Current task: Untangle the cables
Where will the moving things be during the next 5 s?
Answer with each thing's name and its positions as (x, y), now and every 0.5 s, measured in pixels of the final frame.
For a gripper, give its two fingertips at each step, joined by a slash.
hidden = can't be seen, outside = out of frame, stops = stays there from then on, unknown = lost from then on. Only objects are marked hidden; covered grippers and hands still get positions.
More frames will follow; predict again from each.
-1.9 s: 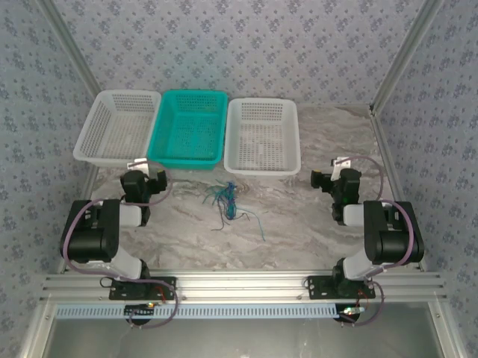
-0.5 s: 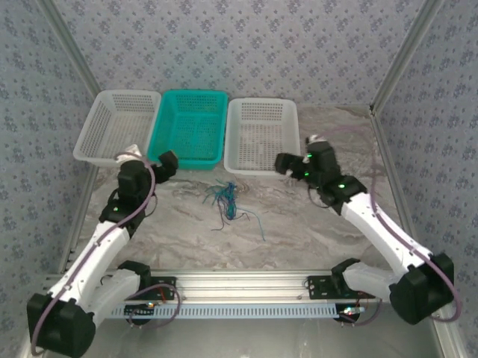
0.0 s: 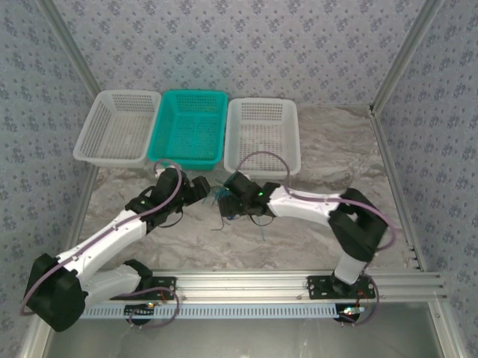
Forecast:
green cable: (226, 198) (221, 200) (217, 201) (214, 202) (213, 202) (209, 195) (215, 205) (209, 206) (200, 204) stops
green cable: (237, 209) (232, 214) (229, 214) (225, 214) (225, 213) (219, 209) (222, 222) (216, 224) (207, 222) stops
black cable: (231, 204) (226, 206) (223, 207) (219, 208) (219, 208) (213, 200) (218, 206) (213, 206) (205, 203) (201, 204) (201, 206)
black cable: (225, 208) (224, 212) (222, 213) (219, 213) (219, 213) (214, 204) (219, 210) (213, 211) (204, 209) stops
blue cable: (230, 200) (225, 202) (222, 203) (218, 204) (217, 204) (213, 197) (219, 208) (213, 209) (204, 207) stops
blue cable: (228, 200) (223, 203) (219, 204) (216, 205) (215, 204) (211, 198) (217, 209) (211, 210) (202, 208) stops
robot's left gripper: (184, 195)/(204, 184) (183, 198)/(202, 187) (193, 196)/(206, 188) (194, 187)/(199, 183) (196, 188)/(199, 186) (197, 183)/(197, 183) (207, 187)/(207, 187) (201, 189)/(201, 189) (171, 179)/(171, 179) (188, 189)/(188, 189) (189, 190)/(189, 190)
robot's right gripper: (226, 206)/(247, 204) (231, 209)/(232, 209) (227, 207)/(227, 207) (226, 208)/(226, 208) (225, 207)/(226, 207) (229, 216)/(234, 214) (222, 205)/(234, 199) (215, 191)/(215, 191) (242, 211)/(243, 210) (197, 197)/(204, 191) (192, 197)/(194, 190)

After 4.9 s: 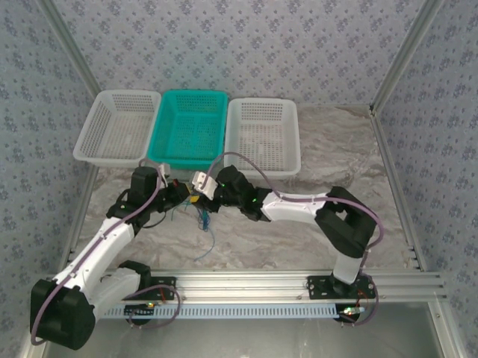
green cable: (198, 207) (199, 206) (199, 206) (196, 210) (210, 194) (209, 212) (208, 230) (209, 231) (210, 229) stops
green cable: (204, 224) (204, 222) (203, 223) (199, 225) (198, 199) (195, 215) (191, 230) stops
black cable: (202, 207) (201, 206) (199, 207) (196, 210) (214, 191) (215, 205) (216, 219) stops
black cable: (202, 211) (202, 211) (201, 212) (196, 216) (209, 194) (205, 211) (200, 227) stops
blue cable: (202, 210) (203, 208) (202, 209) (198, 212) (220, 189) (214, 209) (209, 229) (209, 231) (210, 229) stops
blue cable: (201, 210) (202, 209) (201, 210) (197, 213) (208, 194) (204, 211) (200, 228) (200, 231) (203, 230) stops
robot's left gripper: (188, 190)/(189, 190) (181, 192)/(190, 186) (180, 212)/(186, 195) (184, 194)/(184, 194) (157, 204)/(157, 203) (152, 207)/(152, 206) (155, 223)/(160, 215) (136, 210)/(148, 195) (160, 204)/(172, 191) (194, 195)/(208, 182) (212, 201)/(219, 190)
robot's right gripper: (192, 197)/(195, 188) (190, 192)/(190, 192) (195, 187)/(195, 187) (191, 187)/(191, 187) (249, 172)/(249, 172) (280, 173)/(281, 173) (241, 200)/(257, 202) (236, 213)/(246, 213) (237, 208)/(237, 208) (232, 194)/(232, 194) (231, 194)/(232, 194)

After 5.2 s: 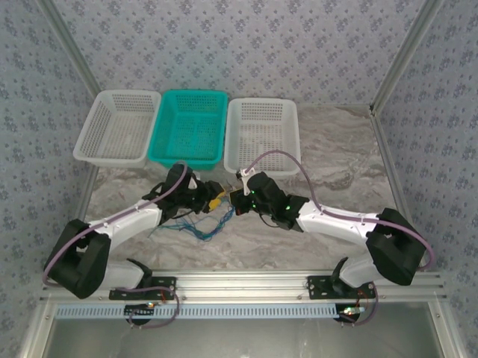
green cable: (211, 227) (218, 216) (228, 197) (224, 192) (202, 185) (198, 210) (200, 153) (231, 148) (262, 143) (279, 147) (273, 155)
green cable: (187, 230) (193, 229) (254, 223) (278, 218) (290, 221) (291, 221) (286, 221) stops
black cable: (214, 221) (214, 219) (244, 205) (267, 206) (279, 213) (274, 214) stops
black cable: (202, 227) (208, 222) (239, 201) (255, 197) (259, 198) (256, 198) stops
blue cable: (211, 227) (215, 219) (245, 202) (273, 201) (289, 204) (287, 203) (282, 205) stops
blue cable: (204, 229) (209, 222) (243, 205) (270, 205) (282, 209) (270, 205) (264, 205) stops
robot's left gripper: (220, 200)/(224, 192) (213, 192)/(213, 191) (187, 183)/(187, 183) (166, 184)/(167, 183) (141, 188)/(142, 187) (144, 185)/(145, 185) (186, 118)/(186, 118) (214, 62)/(214, 61) (249, 87)/(251, 86) (214, 104)/(238, 100) (192, 145)/(215, 146)
robot's right gripper: (231, 194)/(232, 194) (240, 191)/(240, 191) (265, 184)/(265, 184) (300, 192)/(301, 192) (321, 194)/(321, 194) (309, 195)/(311, 196) (306, 193)/(321, 203) (306, 189)/(320, 199) (309, 189)/(322, 200) (307, 192)/(322, 201) (297, 197)/(312, 205)

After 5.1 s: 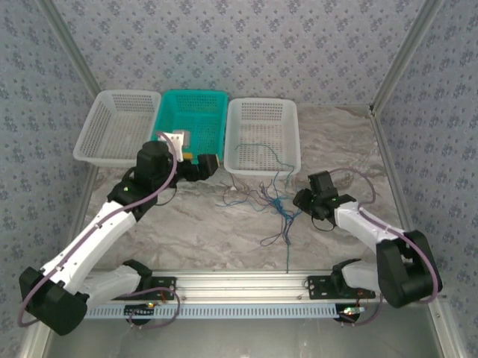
green cable: (286, 221) (284, 220) (262, 218) (240, 216) (222, 215) (225, 217) (228, 219) (226, 219) (229, 215) (242, 191) (255, 167)
black cable: (270, 215) (270, 215) (248, 215) (225, 216) (207, 216) (210, 215) (213, 215) (211, 214) (208, 213) (203, 207) (198, 201)
black cable: (254, 197) (249, 196) (227, 198) (204, 199) (187, 201) (189, 201) (191, 201) (190, 201) (187, 203) (183, 205) (180, 207)
blue cable: (281, 206) (279, 205) (252, 205) (225, 204) (204, 204) (209, 205) (214, 206) (214, 206) (212, 204) (204, 203) (195, 201)
blue cable: (264, 205) (260, 204) (235, 206) (211, 208) (192, 208) (198, 206) (204, 203) (204, 203) (202, 201) (194, 203) (186, 205)
robot's left gripper: (192, 156)/(215, 156) (199, 174)/(219, 168) (223, 193)/(239, 184) (223, 193)/(223, 193) (182, 195)/(182, 194) (204, 186)/(204, 186) (205, 183)/(205, 183) (204, 182)/(205, 182) (197, 183)/(197, 183) (175, 193)/(176, 192) (167, 194)/(168, 194)
robot's right gripper: (298, 200)/(308, 206) (296, 194)/(296, 194) (266, 192)/(266, 192) (265, 186)/(265, 186) (300, 177)/(301, 177) (226, 188)/(235, 187) (213, 187)/(230, 194) (209, 188)/(213, 192) (210, 188)/(211, 188) (241, 173)/(241, 173) (288, 155)/(288, 155)

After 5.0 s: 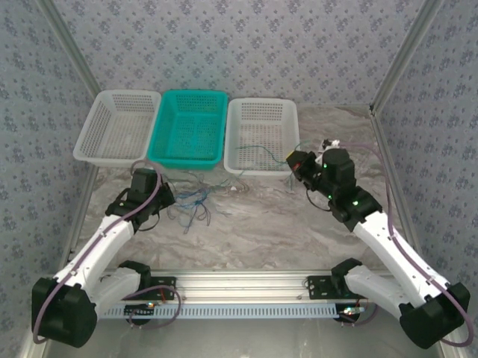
green cable: (255, 167) (275, 111) (279, 94) (258, 133) (256, 139) stops
black cable: (198, 201) (196, 202) (195, 203) (195, 205) (197, 205) (201, 204) (202, 204) (202, 201) (212, 196) (229, 189) (259, 188)
black cable: (180, 207) (179, 212) (178, 216) (178, 217) (182, 214) (185, 211) (186, 211) (181, 210) (178, 209) (178, 210) (164, 222)
blue cable: (195, 201) (192, 205) (190, 207) (190, 207) (193, 205) (197, 202) (198, 201) (194, 201) (189, 202) (187, 205) (188, 214)
blue cable: (186, 205) (184, 207) (182, 209) (182, 210) (184, 207) (189, 203) (190, 202) (185, 203) (179, 203) (176, 204) (173, 209)
robot's left gripper: (167, 194)/(168, 194) (164, 202)/(165, 202) (168, 199)/(168, 199) (167, 199)/(168, 199) (172, 193)/(173, 193) (178, 188)/(179, 188) (180, 188)/(180, 188) (171, 193)/(172, 193) (146, 200)/(146, 199) (135, 204)/(136, 204) (126, 207)/(126, 206)
robot's right gripper: (288, 156)/(288, 156) (311, 85)/(312, 85) (265, 88)/(265, 88) (241, 141)/(250, 136) (247, 117)/(265, 111) (217, 186)/(235, 186) (210, 192)/(225, 195) (221, 194)/(221, 194) (263, 180)/(264, 181) (291, 168)/(292, 168) (335, 152)/(335, 152)

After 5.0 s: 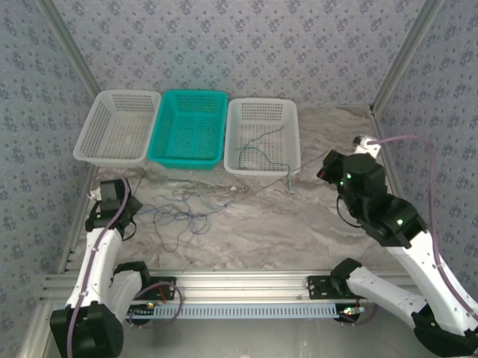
black cable: (258, 189) (272, 173) (256, 185) (255, 186) (255, 183) (286, 179) (320, 175) (319, 162) (272, 114) (202, 109) (196, 130)
black cable: (164, 222) (168, 219) (174, 226) (171, 224) (171, 224) (163, 221) (155, 218) stops
blue cable: (188, 214) (192, 209) (198, 211) (198, 211) (198, 210) (196, 210) stops
robot's left gripper: (126, 207)/(126, 206) (126, 208)/(126, 208) (135, 194)/(148, 181) (200, 209)/(216, 215) (209, 211)/(213, 214) (196, 206)/(197, 206) (167, 205)/(168, 205) (170, 208)/(172, 207) (165, 202)/(181, 196) (153, 193)/(176, 184) (150, 199)/(173, 190)
robot's right gripper: (332, 153)/(332, 153) (344, 141)/(344, 141) (281, 140)/(282, 140) (275, 141)/(275, 141) (281, 142)/(281, 142) (345, 138)/(345, 138) (378, 150)/(378, 150) (348, 126)/(348, 126) (285, 69)/(285, 69) (215, 12)/(215, 12) (186, 100)/(187, 100)

